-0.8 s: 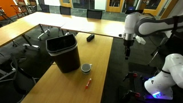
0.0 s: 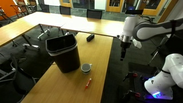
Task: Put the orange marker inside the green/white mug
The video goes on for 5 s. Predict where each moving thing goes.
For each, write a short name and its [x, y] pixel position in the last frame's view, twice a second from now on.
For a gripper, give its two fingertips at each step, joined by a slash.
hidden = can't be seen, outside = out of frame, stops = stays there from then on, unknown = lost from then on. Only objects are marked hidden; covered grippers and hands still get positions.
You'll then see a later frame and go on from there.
orange marker: [88, 83] [88, 83] [88, 83] [88, 83] [88, 83] [88, 83] [88, 83] [88, 83] [88, 83] [85, 81] hidden
gripper: [121, 55]/[121, 60] [111, 66]/[106, 71] [105, 73]/[99, 76] [103, 74]/[96, 76] [103, 74]/[96, 76] [99, 77]/[91, 77] [94, 82]/[86, 81] [92, 82]/[85, 81] [89, 82]/[86, 82] [85, 80]/[83, 80] [83, 70]/[81, 70]

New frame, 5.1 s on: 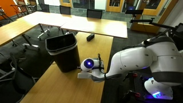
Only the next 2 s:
gripper: [83, 68]/[82, 68] [86, 64]/[84, 64] [88, 64]/[86, 64] [87, 64]/[83, 65] [90, 63]/[82, 63]

